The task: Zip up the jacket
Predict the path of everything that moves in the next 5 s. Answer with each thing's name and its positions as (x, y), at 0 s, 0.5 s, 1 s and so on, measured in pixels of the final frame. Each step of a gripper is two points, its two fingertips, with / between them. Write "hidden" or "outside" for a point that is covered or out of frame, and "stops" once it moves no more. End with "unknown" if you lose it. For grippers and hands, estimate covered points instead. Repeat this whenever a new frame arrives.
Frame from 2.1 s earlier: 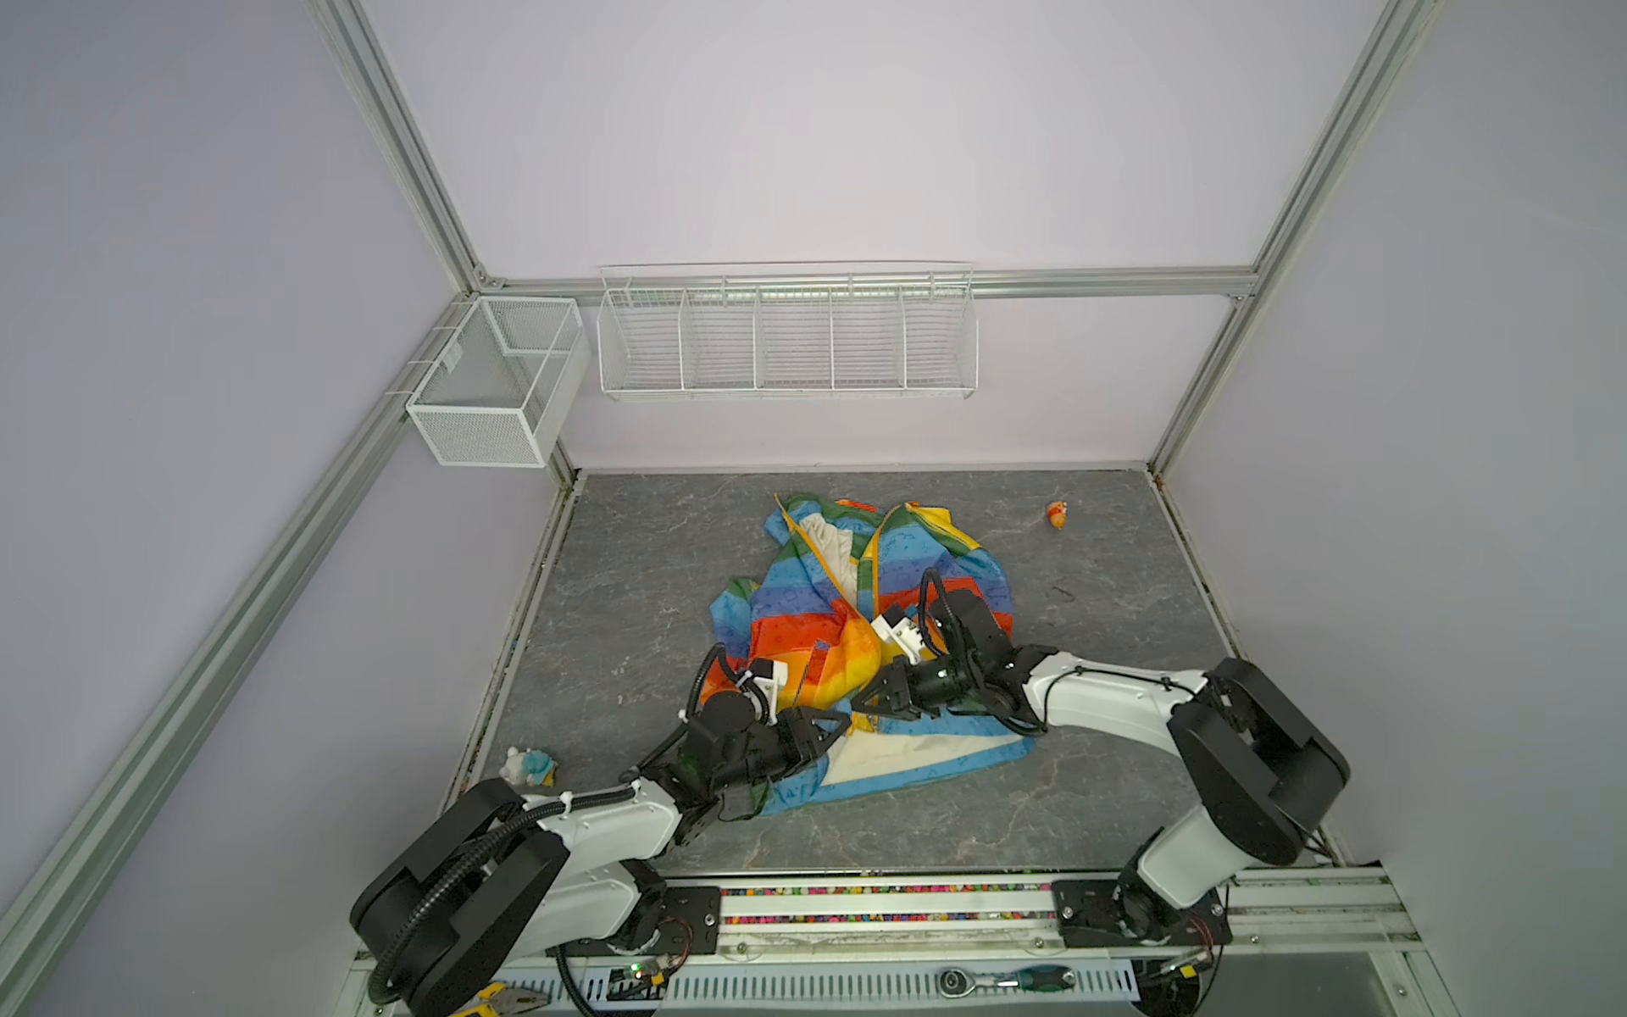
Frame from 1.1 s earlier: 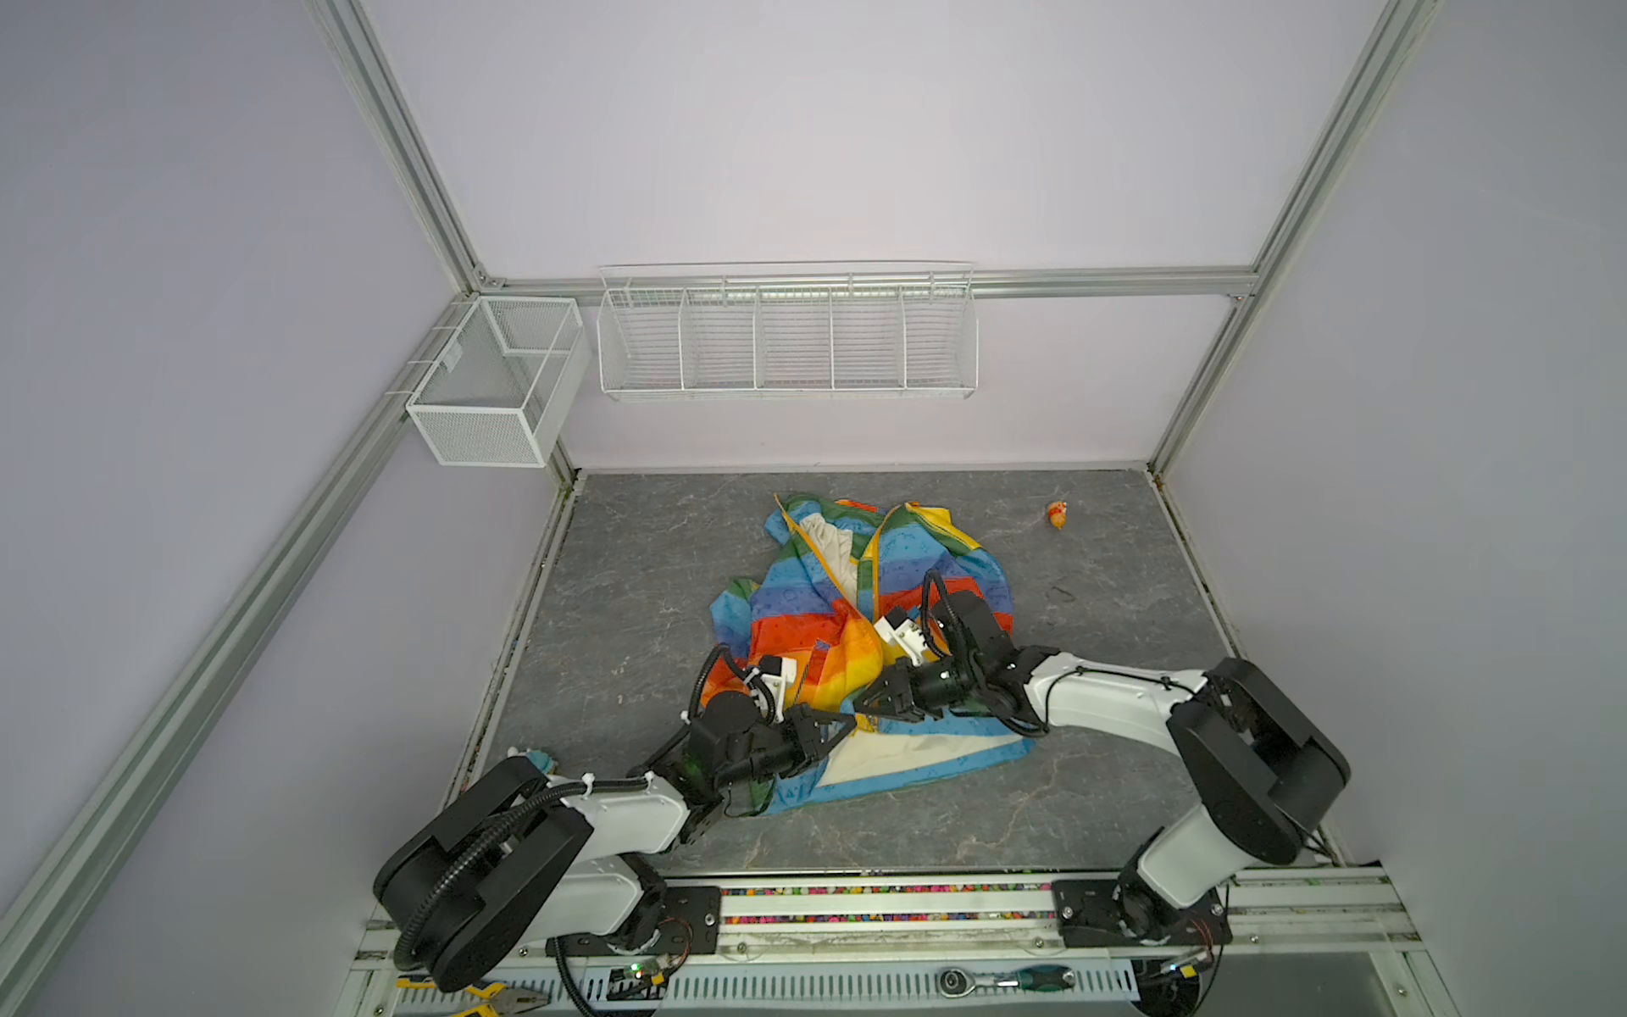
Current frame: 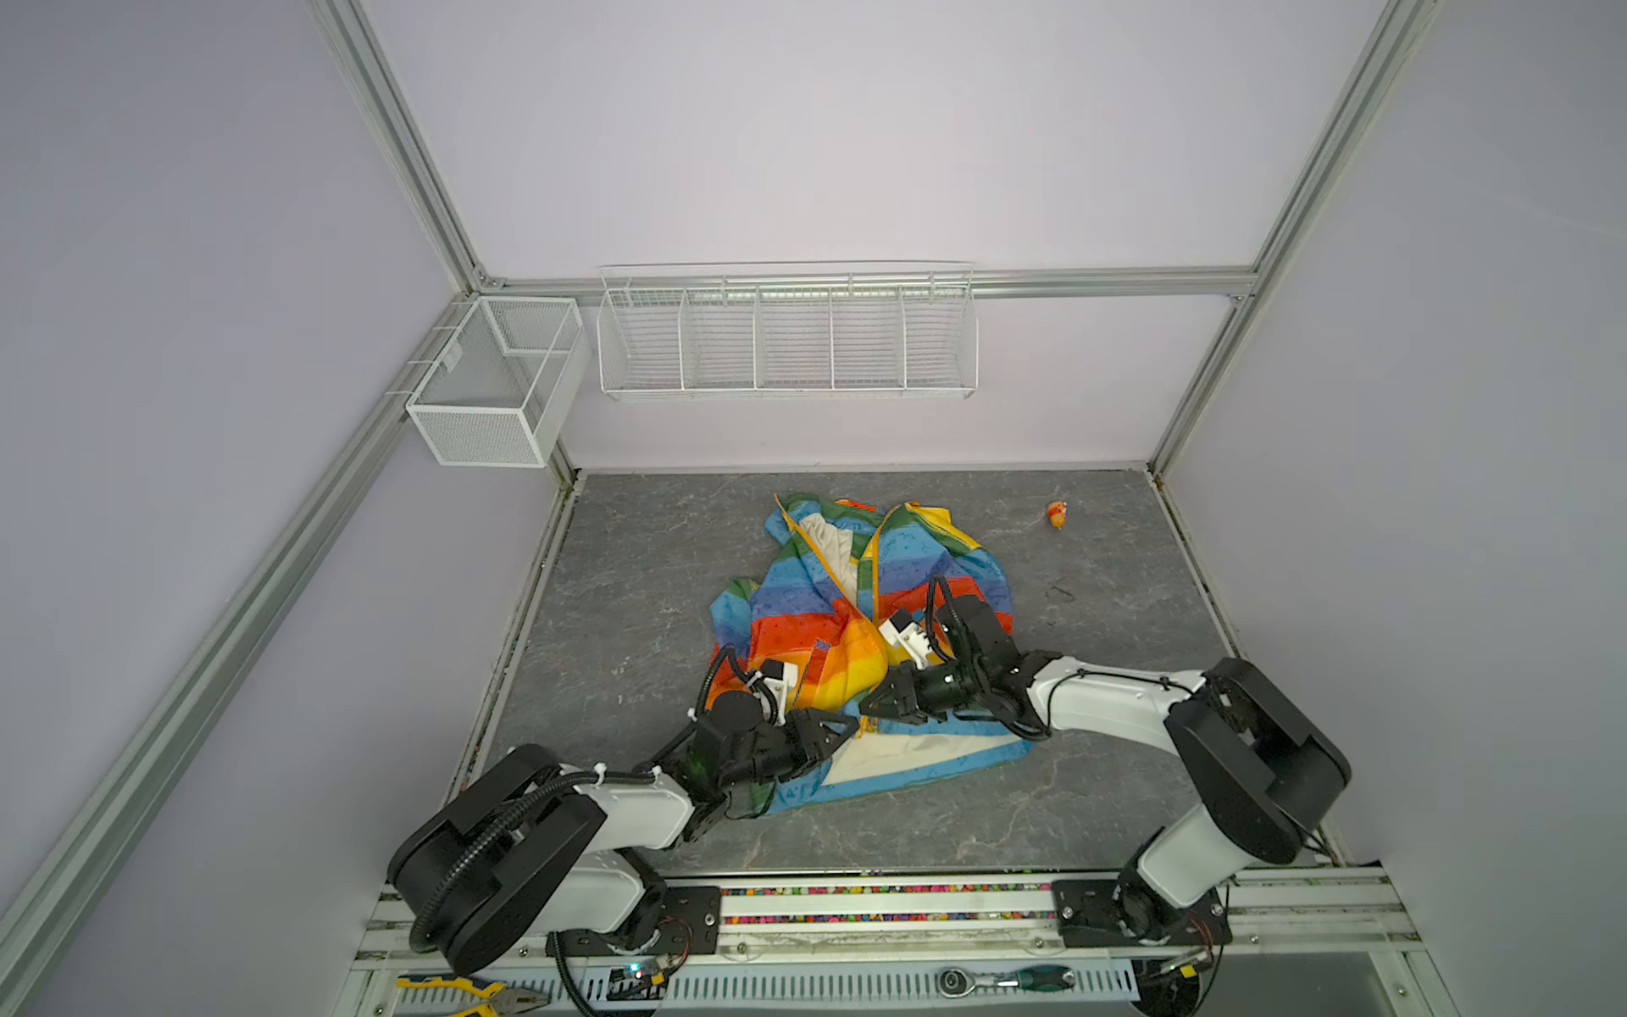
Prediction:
right gripper: (859, 704)/(862, 709) (862, 704)/(864, 709) (864, 706)/(867, 712) (883, 705)/(885, 711) (904, 703)/(906, 710) (927, 711)/(930, 719) (937, 713)/(942, 723) (947, 693)/(950, 701) (941, 677)/(943, 685) (917, 683)/(920, 691) (889, 694)/(892, 702)

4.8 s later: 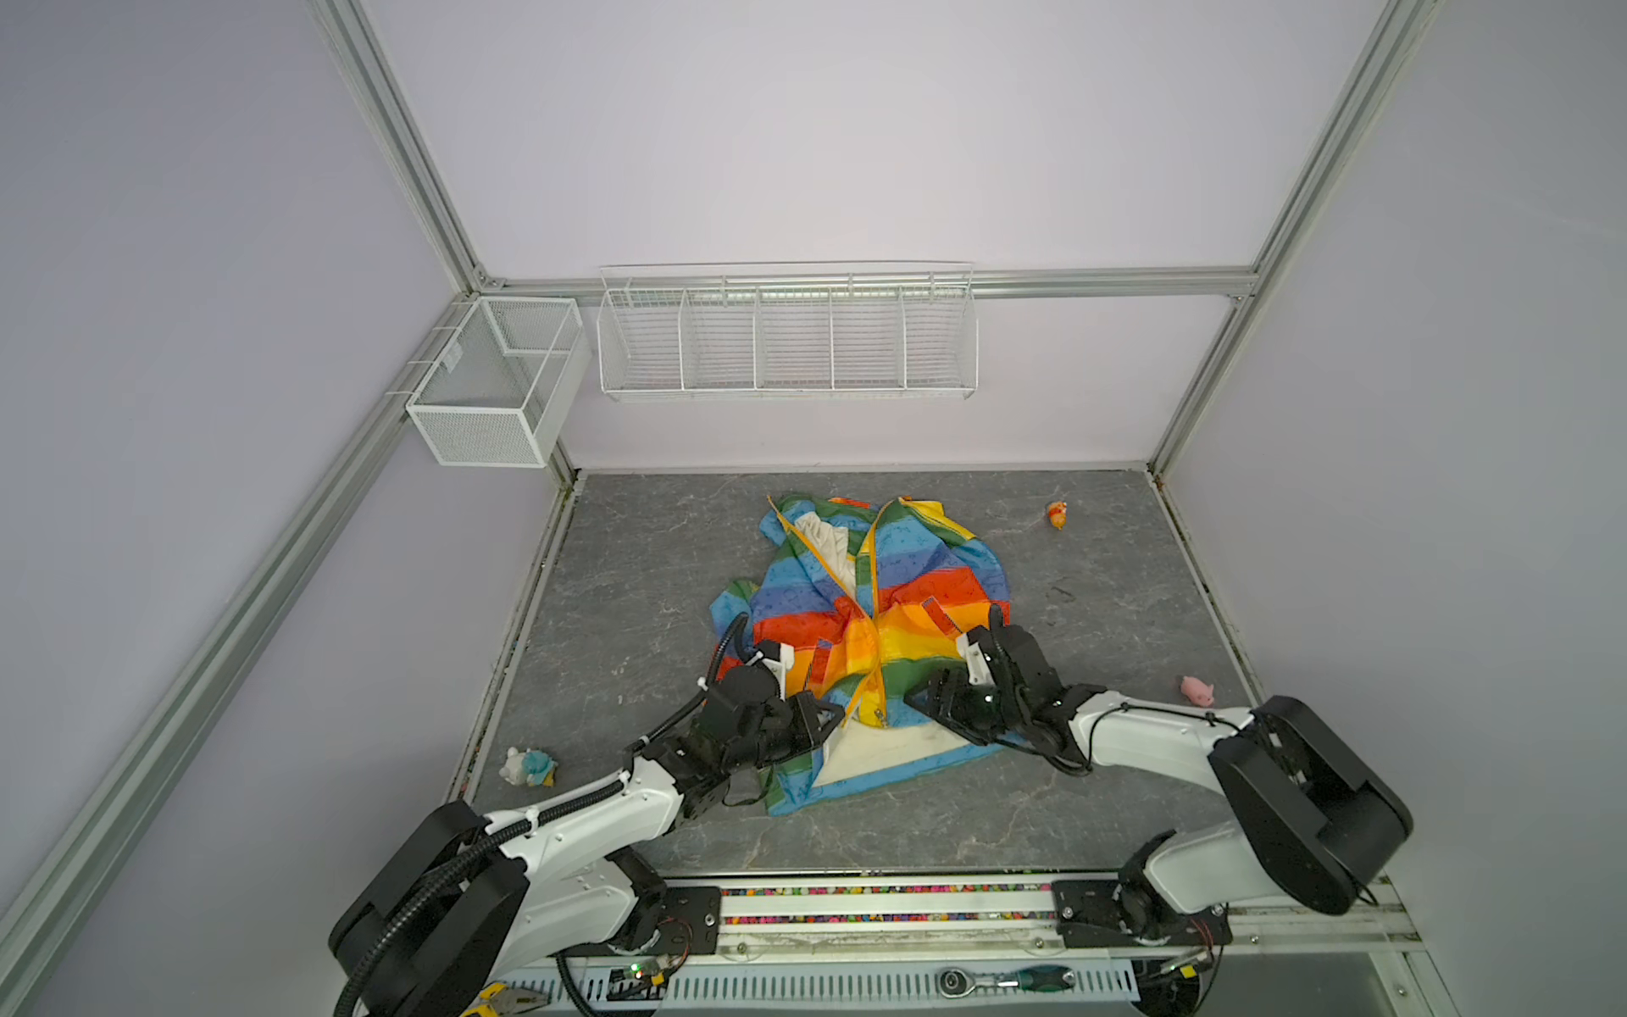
left gripper: (844, 709)/(847, 714) (841, 709)/(844, 714) (839, 707)/(842, 712) (835, 711)/(837, 716) (840, 732)/(843, 737) (852, 729)/(854, 734) (854, 727)/(857, 732) (854, 727)/(857, 732) (854, 724)/(857, 729) (854, 710)/(857, 715) (837, 652)/(840, 657)
right gripper: (902, 697)/(905, 704) (875, 692)/(877, 699) (868, 700)/(871, 706) (877, 704)/(880, 709) (886, 706)/(888, 711) (883, 711)/(886, 716) (880, 714)/(883, 719) (879, 715)/(882, 720) (877, 717)/(880, 722) (877, 717)/(880, 722) (870, 643)/(873, 648)

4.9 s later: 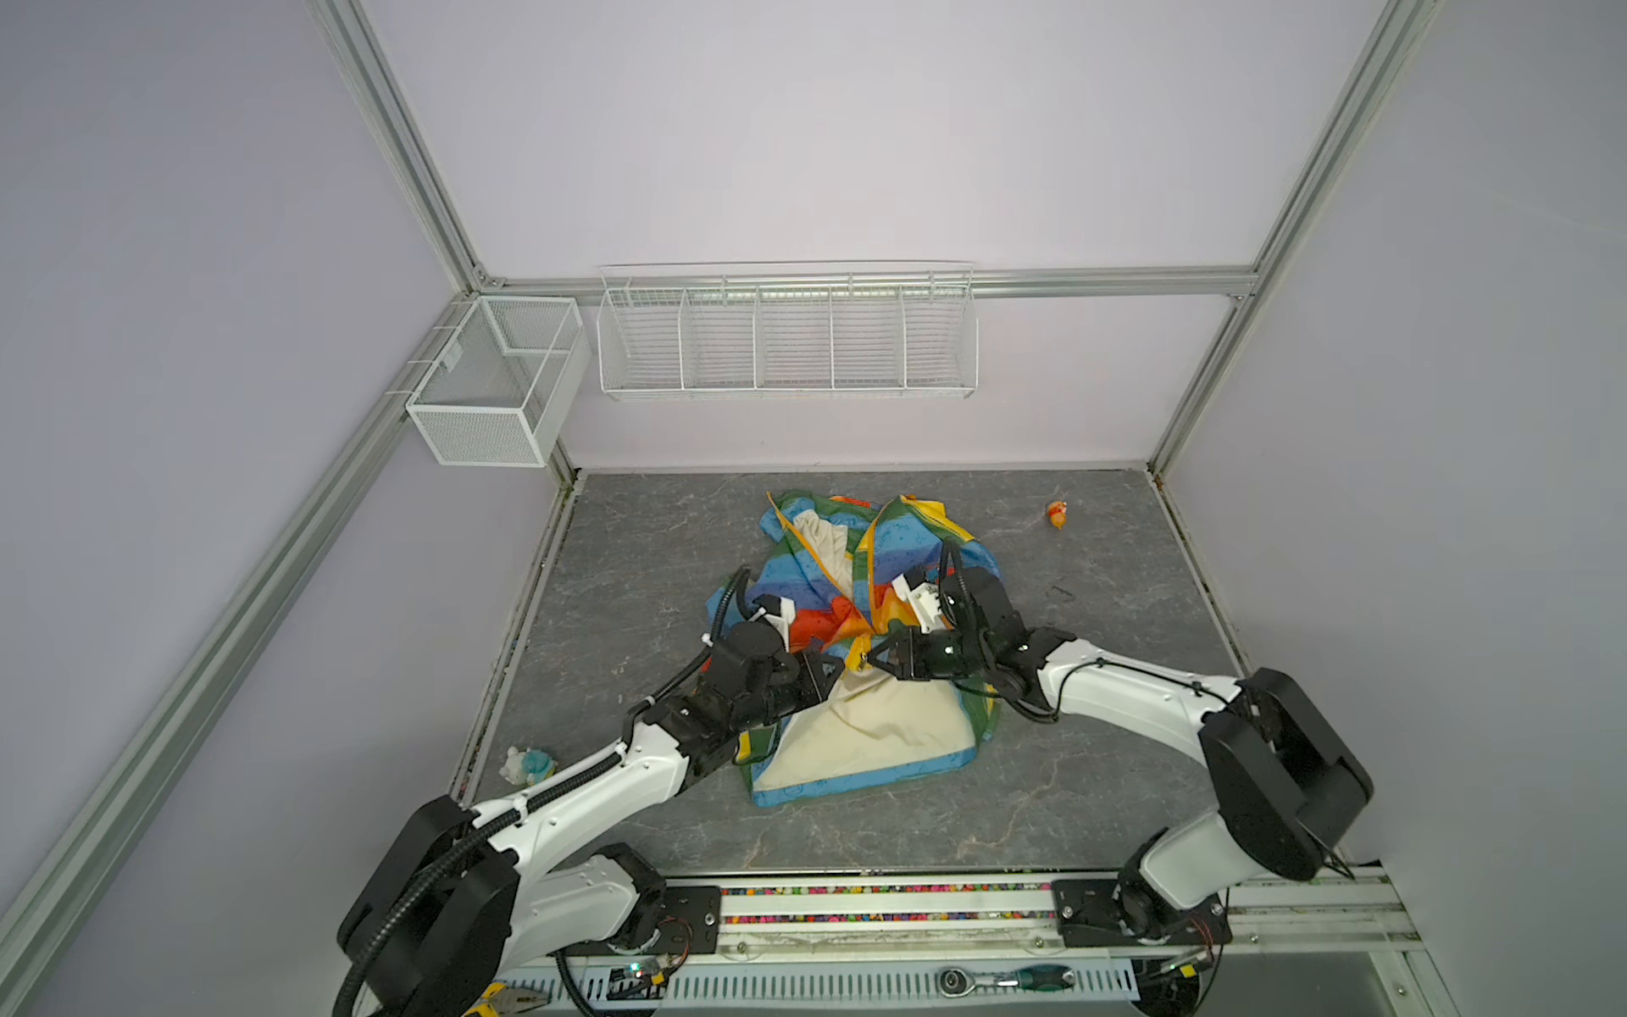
left gripper: (841, 661)/(844, 666) (821, 618)/(824, 623) (808, 588)/(811, 593) (821, 564)/(826, 567) (823, 550)/(828, 552) stops
right gripper: (867, 653)/(869, 659) (885, 603)/(887, 608) (880, 588)/(883, 593) (852, 567)/(854, 572) (846, 560)/(849, 565) stops

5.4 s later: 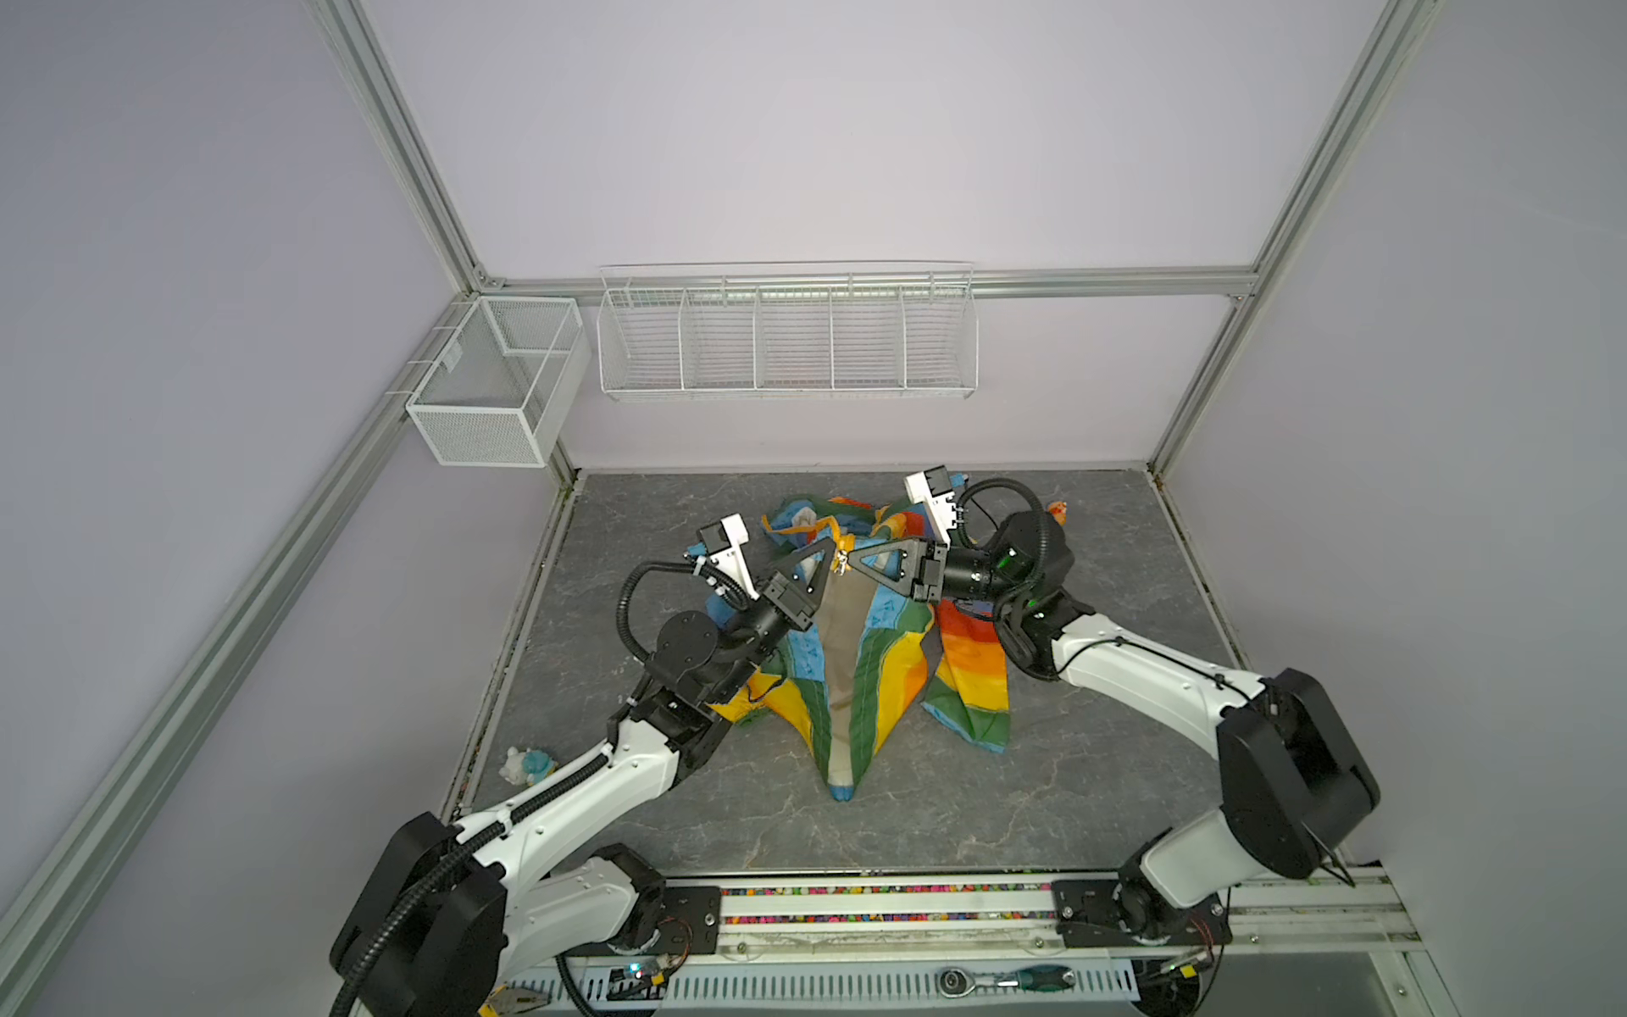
left gripper: (829, 542)/(834, 544) (830, 542)/(835, 544) (833, 546)/(838, 548) (835, 553)/(840, 555) (835, 555)/(840, 558) (837, 558)/(842, 560) (843, 569)/(847, 573) (850, 605)/(852, 610) (850, 628)/(853, 633) stops
right gripper: (847, 554)/(849, 559) (847, 553)/(849, 558) (849, 551)/(851, 556) (851, 550)/(853, 555) (849, 553)/(852, 559) (850, 558)/(852, 563) (855, 567)/(857, 572) (864, 589)/(867, 594) (866, 614)/(869, 619) (859, 636)/(863, 643) (853, 659)/(858, 667)

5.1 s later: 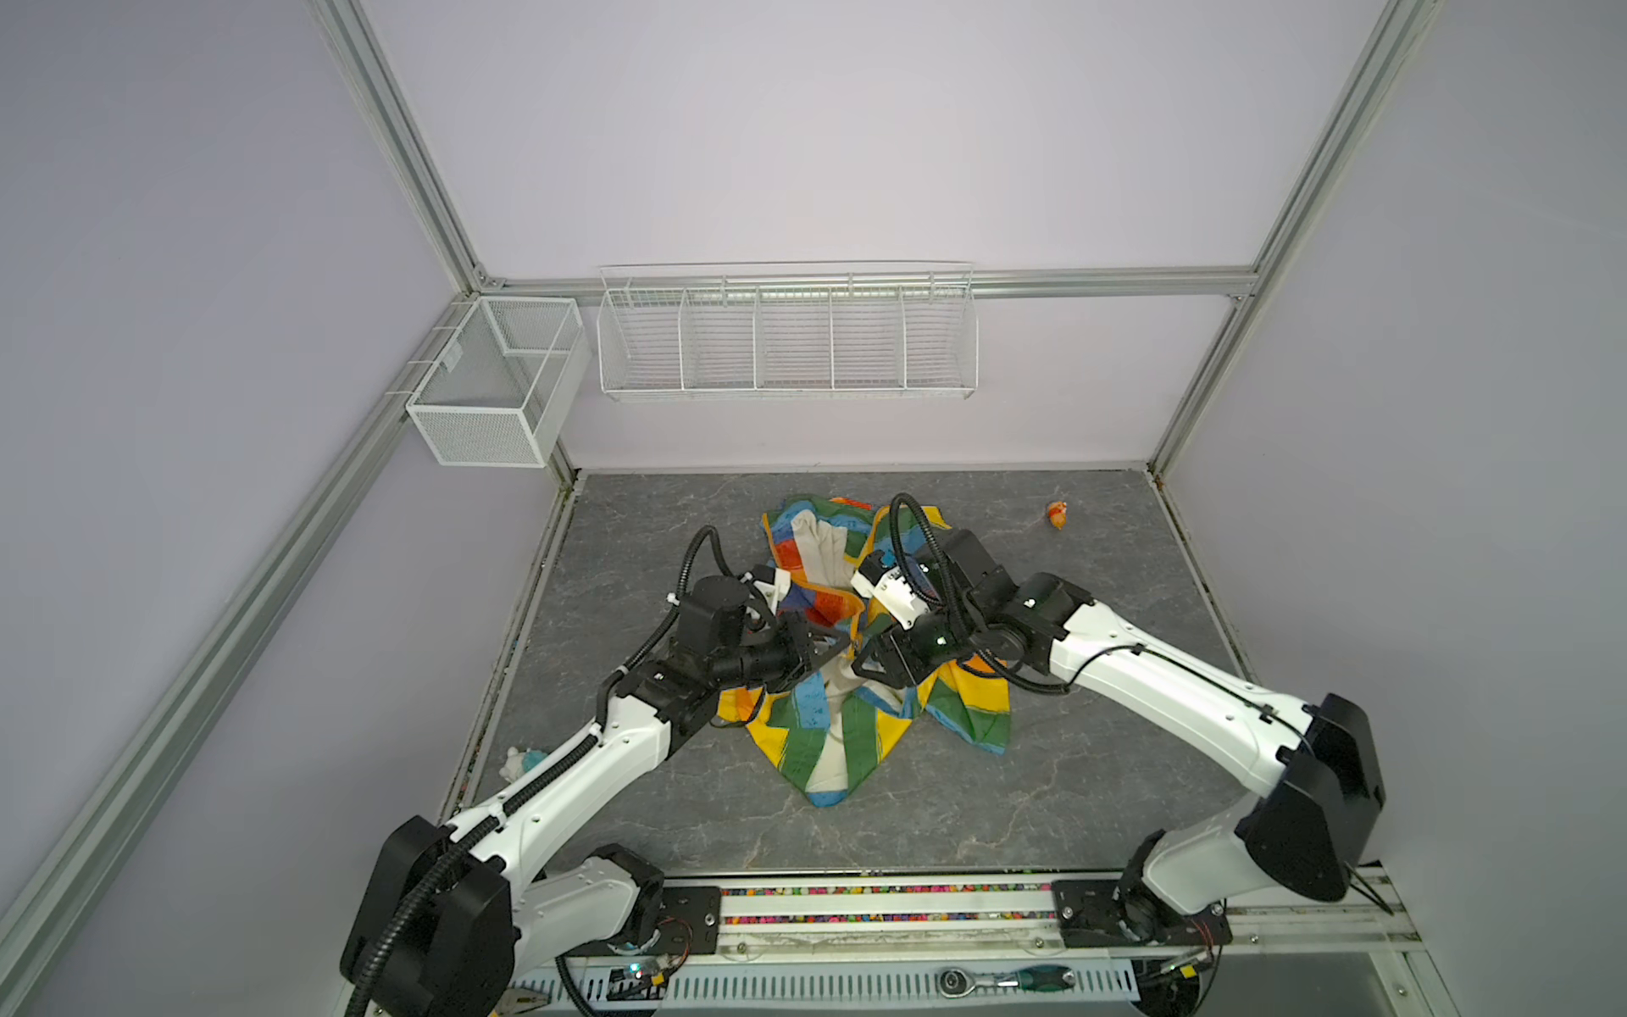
right gripper: (852, 664)/(857, 671) (853, 658)/(858, 666) (854, 653)/(859, 661) (860, 645)/(865, 653) (871, 636)/(876, 644) (873, 627)/(879, 637) (863, 617)/(872, 634) stops

